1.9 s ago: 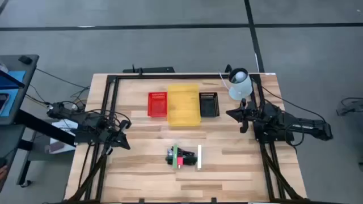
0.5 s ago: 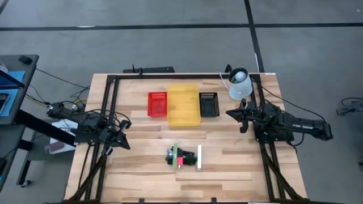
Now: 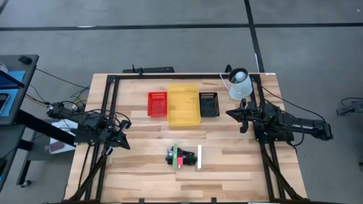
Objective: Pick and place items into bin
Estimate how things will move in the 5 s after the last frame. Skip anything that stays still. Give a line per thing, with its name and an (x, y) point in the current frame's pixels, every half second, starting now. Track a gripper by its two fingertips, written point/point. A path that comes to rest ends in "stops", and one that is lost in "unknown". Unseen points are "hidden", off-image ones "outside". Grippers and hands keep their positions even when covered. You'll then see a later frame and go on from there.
robot's right gripper: (226, 112)/(226, 112) (226, 112)/(226, 112) (226, 112)/(226, 112) (230, 106)/(230, 106) (245, 111)/(245, 111) (253, 120)/(253, 120) (232, 111)/(232, 111) (221, 118)/(221, 118) (215, 117)/(215, 117) (216, 112)/(217, 112) (225, 126)/(226, 125)

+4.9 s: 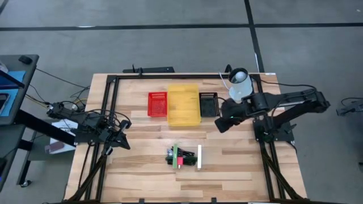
robot's right gripper: (224, 124)/(225, 123) (215, 132)/(218, 131) (209, 146)/(213, 145) (200, 149)/(206, 149) (199, 151)/(205, 150) (196, 150)/(200, 150) (197, 153)/(201, 152) (198, 153)/(205, 152) (199, 154)/(208, 152) (195, 150)/(205, 147) (194, 153)/(204, 150)

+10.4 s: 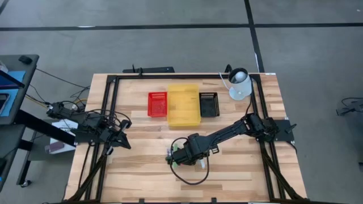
white rectangular bar: (201, 157) (204, 152) (205, 133) (207, 110) (210, 99) (215, 96) (215, 99) (214, 101) (214, 101) (213, 101) (211, 103)
robot's right gripper: (199, 155)/(202, 154) (201, 151)/(204, 150) (203, 135)/(205, 134) (205, 105)/(208, 104) (210, 89)/(212, 89) (214, 92)/(217, 91) (214, 95)/(216, 94) (213, 97)/(216, 97) stops

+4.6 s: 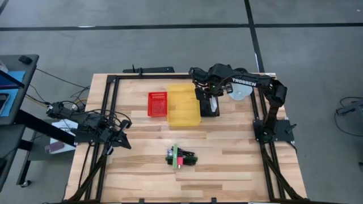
robot's right gripper: (211, 97)/(214, 96) (210, 97)/(215, 96) (209, 97)/(216, 95) (206, 107)/(212, 105) (203, 124)/(211, 119) (209, 146)/(213, 138) (211, 152)/(215, 144) (196, 154)/(201, 147) (181, 151)/(187, 148) (179, 148)/(186, 146) (171, 150)/(176, 147)

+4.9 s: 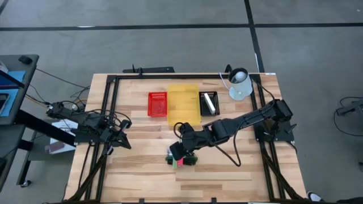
robot's right gripper: (171, 150)/(176, 147) (178, 146)/(184, 144) (177, 149)/(185, 147) (175, 150)/(183, 148) (173, 150)/(181, 148) (173, 151)/(181, 149) (171, 153)/(180, 150) stops

